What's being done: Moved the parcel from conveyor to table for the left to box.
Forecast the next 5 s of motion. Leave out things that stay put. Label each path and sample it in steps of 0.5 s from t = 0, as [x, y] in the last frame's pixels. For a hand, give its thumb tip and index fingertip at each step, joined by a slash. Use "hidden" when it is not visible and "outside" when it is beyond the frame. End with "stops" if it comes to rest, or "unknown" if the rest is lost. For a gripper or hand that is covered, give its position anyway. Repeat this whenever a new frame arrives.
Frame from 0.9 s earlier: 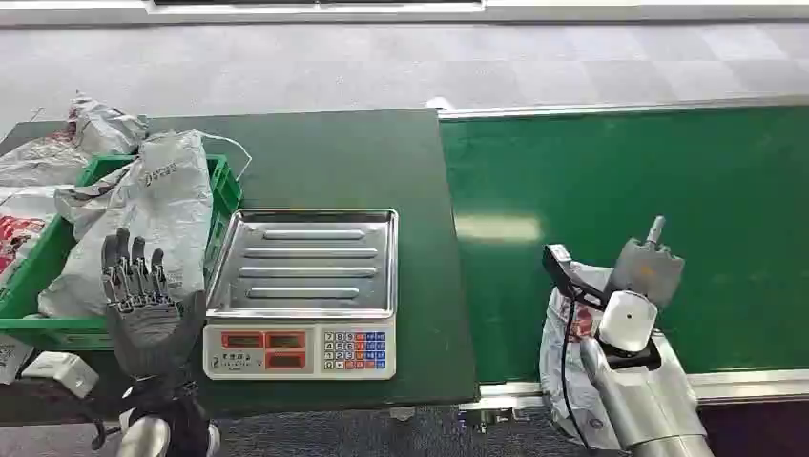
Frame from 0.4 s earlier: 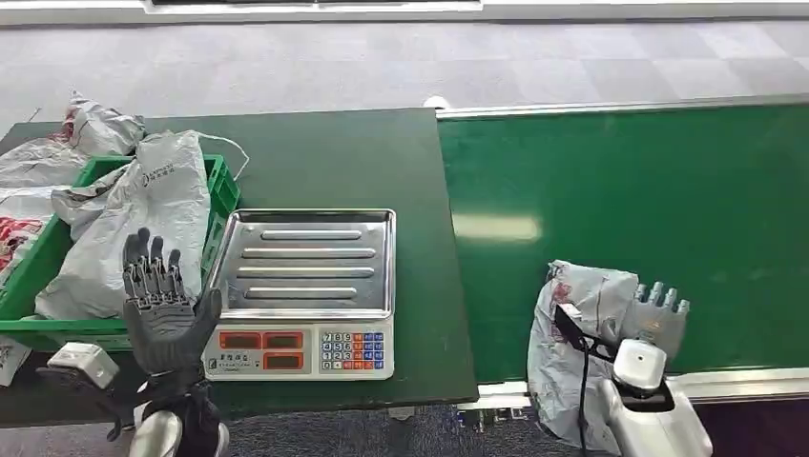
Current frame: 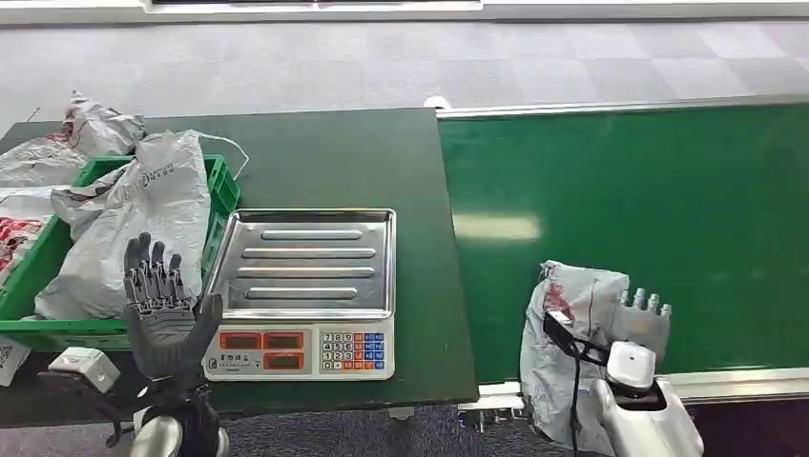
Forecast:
grey plastic parcel with red print: [576, 357] [562, 360] [530, 366] [526, 374] [523, 374] [527, 258] [589, 160] [430, 195] [368, 228] [344, 254] [330, 269]
left robot hand: [215, 297]/[177, 256] [214, 297]/[176, 256] [210, 292]/[173, 250] [212, 287]/[173, 246] [212, 288]/[173, 246] [206, 303]/[166, 260] [208, 296]/[168, 253] [243, 270]/[207, 229] [239, 268]/[199, 234] [224, 272]/[177, 247] [210, 274]/[154, 252]
right robot hand: [597, 318]/[626, 293] [564, 318]/[578, 295] [516, 326]/[523, 302] [509, 329]/[512, 306] [508, 328]/[509, 307] [527, 234]/[538, 208] [594, 162]/[625, 123] [415, 156]/[409, 123] [357, 164]/[350, 125] [346, 172]/[350, 121] [344, 174]/[353, 115]

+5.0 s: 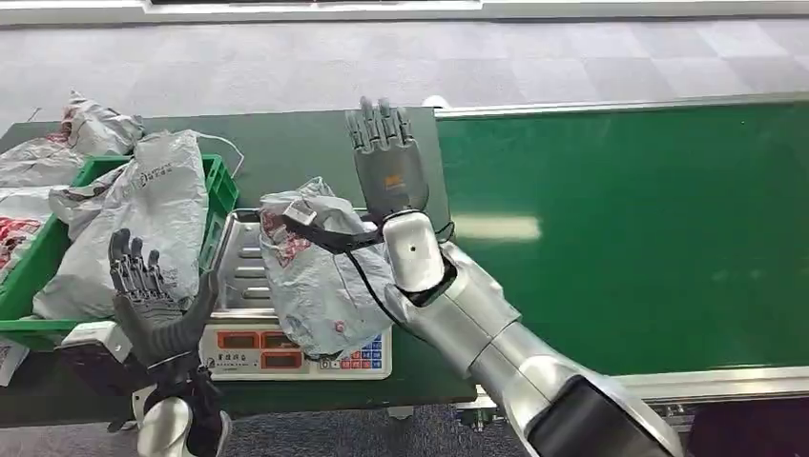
grey plastic parcel with red print: [330, 269] [330, 269] [330, 269] [329, 268] [323, 266] [310, 266] [266, 211] [144, 159] [118, 180] [119, 219] [121, 259]
left robot hand: [210, 274]/[154, 252] [277, 265]/[209, 208] [331, 259]/[274, 181] [371, 290]/[397, 237] [377, 287]/[401, 253] [365, 281]/[385, 261] [255, 165]/[241, 160] [61, 108]/[44, 99] [50, 121]/[28, 105] [90, 146]/[58, 122] [129, 172]/[88, 139]
right robot hand: [344, 174]/[353, 115] [480, 93]/[614, 6] [804, 179]/[807, 263] [769, 157]/[807, 245] [738, 161]/[807, 237] [729, 164]/[807, 236] [730, 168]/[807, 239] [717, 167]/[807, 234] [708, 169]/[807, 230] [700, 173]/[807, 227] [692, 176]/[807, 224]

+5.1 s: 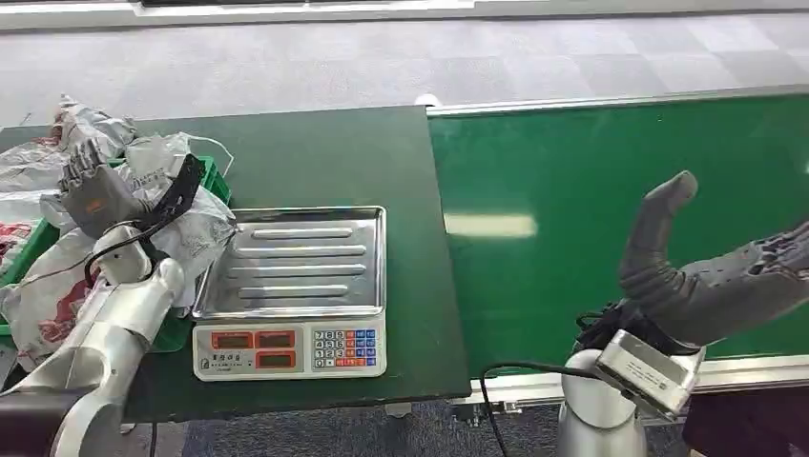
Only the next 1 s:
left robot hand: [137, 177]/[94, 143] [15, 196]/[0, 170] [71, 158]/[3, 136]
right robot hand: [690, 177]/[807, 223] [661, 177]/[806, 188] [593, 188]/[729, 146]

